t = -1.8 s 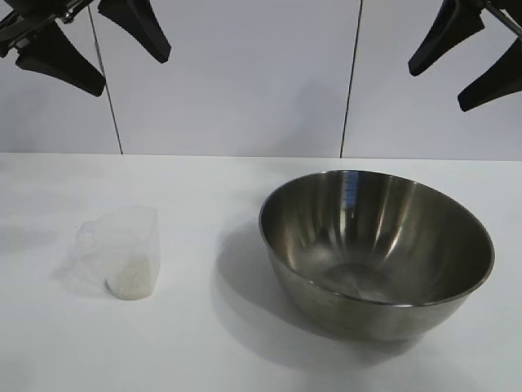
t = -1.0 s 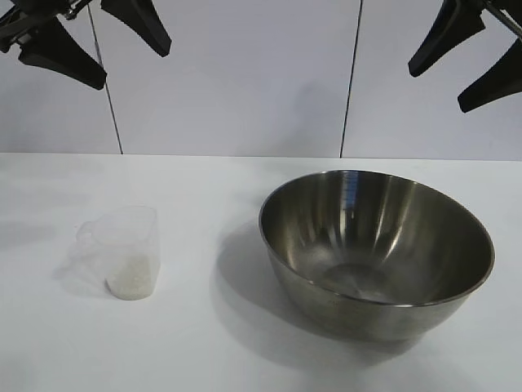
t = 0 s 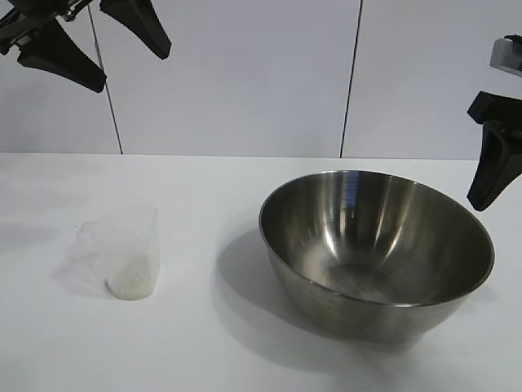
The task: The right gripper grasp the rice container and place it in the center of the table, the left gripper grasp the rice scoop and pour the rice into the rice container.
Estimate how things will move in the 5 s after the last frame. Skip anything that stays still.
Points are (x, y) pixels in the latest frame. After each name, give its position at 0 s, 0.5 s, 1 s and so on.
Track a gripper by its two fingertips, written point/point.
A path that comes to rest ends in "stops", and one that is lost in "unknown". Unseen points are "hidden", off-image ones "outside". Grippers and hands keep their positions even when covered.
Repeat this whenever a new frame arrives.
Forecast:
stainless steel bowl: (376, 254) (376, 254) (376, 254) (362, 237) (324, 229) (296, 247) (294, 251) stops
robot's left gripper: (133, 82)/(171, 60) (133, 82)/(171, 60) (133, 82)/(171, 60) (133, 84)/(171, 61) (133, 84)/(171, 61) (132, 88)/(171, 65) (132, 89)/(171, 66) (132, 88)/(171, 65) (133, 86)/(171, 63) (133, 85)/(171, 63) (123, 89)/(161, 71)
robot's right gripper: (479, 215)/outside (451, 256)/(492, 273) (421, 260)/(458, 274) (437, 274)/(438, 275) (402, 227)/(403, 227) (372, 265)/(373, 265) (361, 264)/(378, 271) (370, 215)/(414, 227) (429, 146)/(478, 158) (468, 96)/(520, 111) (472, 91)/outside

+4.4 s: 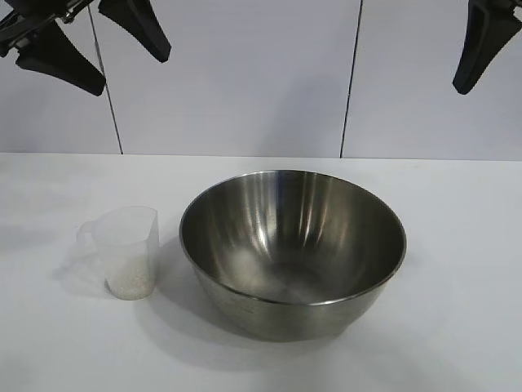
robot's left gripper: (133, 86)/(171, 63) (128, 88)/(167, 68) (55, 27)/(97, 16) outside/(10, 130) outside/(21, 190) (26, 243)/(64, 243) (40, 285)/(77, 289) (59, 257)/(95, 261) (53, 255)/(90, 258) (55, 251)/(91, 256) (50, 259)/(86, 263)
robot's right gripper: (462, 99)/(514, 113) (472, 92)/outside (467, 89)/(518, 107) (459, 85)/(509, 104) (457, 83)/(507, 102) (456, 82)/(506, 102) (456, 81)/(505, 100) stops

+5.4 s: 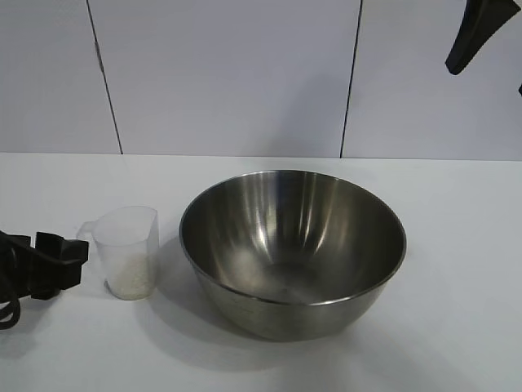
clear plastic measuring cup: (125, 252) (125, 252) (126, 251) (123, 251) (113, 246) (119, 217) (138, 167) (190, 138) (245, 128) (246, 134) (238, 128)
white rice: (131, 278) (131, 278) (132, 278) (129, 277) (120, 272) (129, 242) (146, 194) (193, 168) (240, 160) (233, 160) (222, 149)
robot's left gripper: (52, 256)/(89, 260) (57, 292)/(93, 295) (73, 270)/(108, 271) (65, 256)/(101, 255) (90, 251)/(92, 251) (94, 215)/(95, 215) (110, 159)/(111, 159) (168, 123)/(169, 123) (232, 106)/(232, 106) (235, 104)/(235, 105) (235, 83)/(235, 83)

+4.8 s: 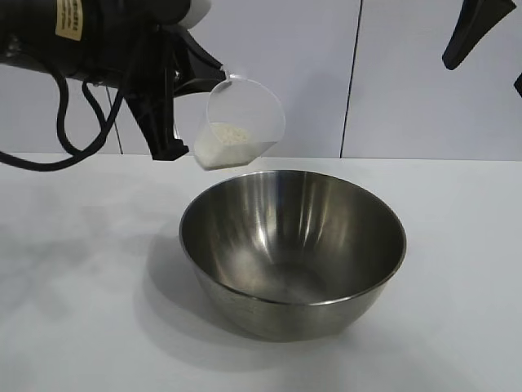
clear plastic measuring cup: (240, 124) (235, 137) (241, 144) (248, 135) (246, 130) (253, 132) (258, 125) (263, 119) (259, 82) (250, 76) (267, 79)
white rice: (223, 146) (221, 155) (229, 158) (239, 143) (237, 135) (248, 136) (257, 133) (266, 130) (268, 161) (274, 230) (284, 266)
robot's left gripper: (236, 83)/(236, 84) (242, 97)/(242, 98) (249, 100)/(249, 101) (278, 75)/(278, 76) (276, 78)/(276, 79) (291, 80)/(291, 81) (292, 80)/(291, 81) (301, 66)/(300, 67) (284, 7)/(284, 8) outside (291, 3)/(290, 4)

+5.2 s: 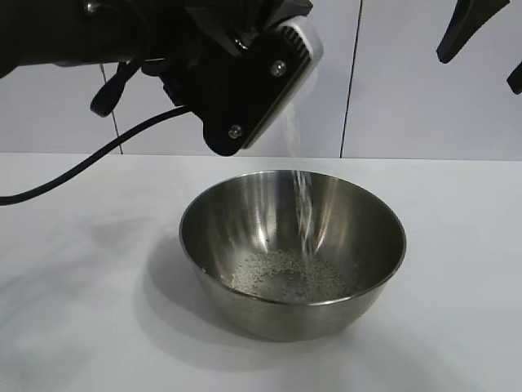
clear plastic measuring cup: (277, 79) (273, 75) (272, 66) (261, 58) (248, 45) (216, 32) (181, 7) (141, 70) (127, 134) (110, 178) (101, 234)
robot's left gripper: (302, 0)/(301, 1) outside outside (247, 3)/(247, 4) outside (182, 31)/(183, 31) outside (126, 68)/(126, 68) (123, 125)/(123, 126) (99, 165)/(100, 165) (104, 218)/(104, 218)

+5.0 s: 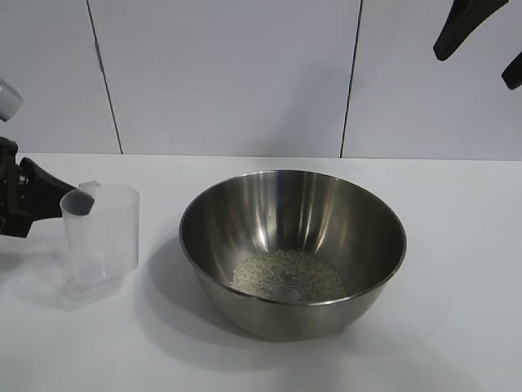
clear plastic measuring cup: (101, 233) (102, 253) (102, 259) (104, 264) stops
robot's left gripper: (104, 213)/(104, 213) (105, 233)/(105, 233) (101, 234)/(103, 237) (94, 230)/(103, 245) (44, 205)/(66, 211) (69, 150)/(89, 130) (100, 65)/(106, 49) (67, 44)/(76, 21) (29, 12)/outside (99, 51)/(129, 36) (125, 67)/(155, 50)
robot's right gripper: (442, 65)/(488, 84) (442, 65)/(488, 84) (440, 64)/(486, 83) (440, 64)/(486, 83) (440, 64)/(485, 83) (439, 63)/(484, 82) (439, 63)/(484, 82) (438, 62)/(482, 82) (431, 61)/(475, 83) (414, 60)/(457, 88) (366, 61)/(409, 89)

